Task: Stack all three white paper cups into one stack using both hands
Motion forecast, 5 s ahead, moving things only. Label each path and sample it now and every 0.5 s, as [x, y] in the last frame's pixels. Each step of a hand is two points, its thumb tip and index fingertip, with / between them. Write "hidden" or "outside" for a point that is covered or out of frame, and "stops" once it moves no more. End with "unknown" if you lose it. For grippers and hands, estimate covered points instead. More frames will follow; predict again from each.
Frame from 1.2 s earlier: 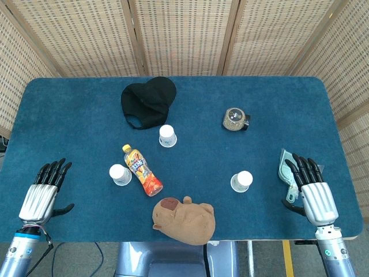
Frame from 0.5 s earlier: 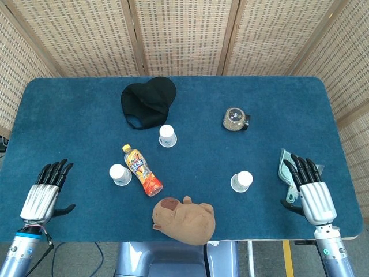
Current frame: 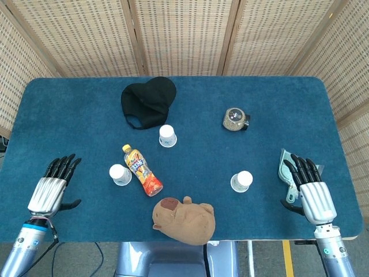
white paper cup: [120, 175] [120, 175] [120, 175] [120, 174] [124, 167] [145, 146] [164, 134] [168, 131] stops
left robot hand: [81, 201]/[81, 159] [98, 190]/[104, 166] [110, 183]/[116, 157] [114, 184]/[121, 162] [118, 176]/[123, 156] [137, 158]/[143, 136] [158, 144]/[163, 124] [164, 139]/[169, 120] [161, 146]/[171, 113] [119, 166]/[123, 128] [96, 183]/[97, 143]
right robot hand: [281, 200]/[284, 160] [282, 200]/[285, 159] [283, 199]/[288, 158] [283, 199]/[289, 158] [286, 198]/[291, 157] [290, 193]/[299, 153] [296, 191]/[305, 150] [298, 189]/[309, 149] [296, 190]/[306, 150] [291, 193]/[298, 152] [276, 194]/[277, 158]

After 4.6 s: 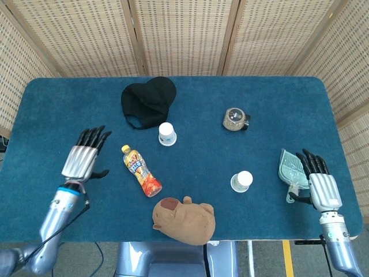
white paper cup: [242, 182] [242, 182] [242, 182] [241, 181] [237, 177] [230, 168] [202, 156] [176, 143] [168, 133] stops
left robot hand: [108, 171]/[111, 132] [93, 186]/[94, 146] [82, 198]/[80, 158] [82, 197]/[82, 159] [81, 196]/[80, 157] [80, 194]/[79, 156] [80, 193]/[79, 155] stops
right robot hand: [289, 193]/[296, 153] [272, 194]/[273, 159] [256, 194]/[252, 165] [246, 191]/[241, 165] [242, 186]/[238, 164] [235, 177]/[232, 158] [206, 163]/[203, 144] [181, 150]/[177, 131] [171, 141]/[171, 121] [169, 137]/[169, 112] [181, 139]/[178, 108]

